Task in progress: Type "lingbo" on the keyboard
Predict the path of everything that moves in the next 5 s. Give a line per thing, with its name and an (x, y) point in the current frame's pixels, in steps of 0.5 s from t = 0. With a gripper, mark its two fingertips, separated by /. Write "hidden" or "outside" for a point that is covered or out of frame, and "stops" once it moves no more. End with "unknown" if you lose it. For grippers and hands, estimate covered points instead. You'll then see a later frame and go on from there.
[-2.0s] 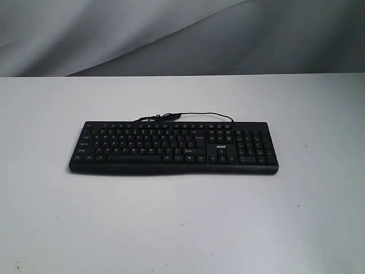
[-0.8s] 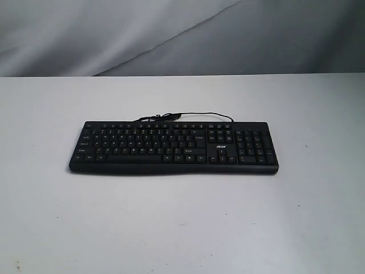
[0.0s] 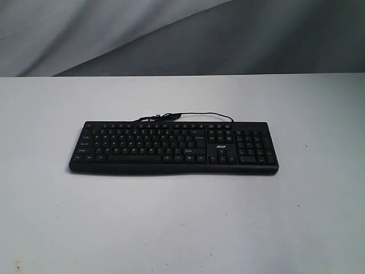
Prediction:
robot's right gripper: outside outside (261, 69)/(261, 69) (158, 119)/(158, 119) (154, 134)/(154, 134) (161, 137)/(161, 137) (160, 138)/(160, 138) (160, 139)/(160, 139) (160, 140)/(160, 140) (161, 141)/(161, 141) (155, 133)/(155, 133)

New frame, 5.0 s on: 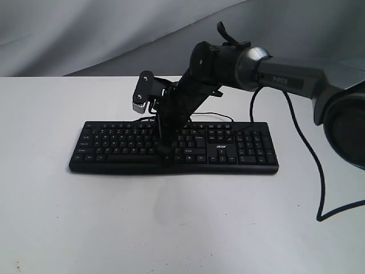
robot's right gripper: (155, 133)/(155, 133) (149, 127)/(149, 127) (151, 135)/(151, 135) (149, 133)/(149, 133) (150, 133)/(150, 133) (150, 133)/(150, 133) (144, 134)/(144, 134) (136, 144)/(136, 144) (138, 145)/(138, 145) stops

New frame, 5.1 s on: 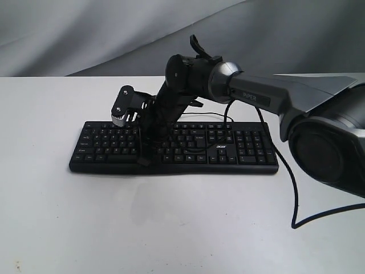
robot's right gripper: (138, 148)/(138, 148) (136, 139)/(136, 139) (133, 132)/(133, 132) (130, 130)/(130, 130) (126, 133)/(126, 133) (125, 135)/(125, 135) (125, 138)/(125, 138) (125, 139)/(125, 139) (125, 141)/(125, 141) (127, 137)/(127, 137) (128, 143)/(128, 143)

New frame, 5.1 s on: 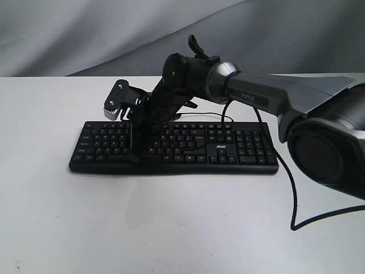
robot's right gripper: (128, 143)/(128, 143) (128, 144)/(128, 144) (128, 147)/(128, 147) (136, 130)/(136, 130) (154, 123)/(154, 123) (158, 130)/(158, 130) (159, 132)/(159, 132) (161, 134)/(161, 134) (159, 128)/(159, 128) (151, 37)/(151, 37) outside

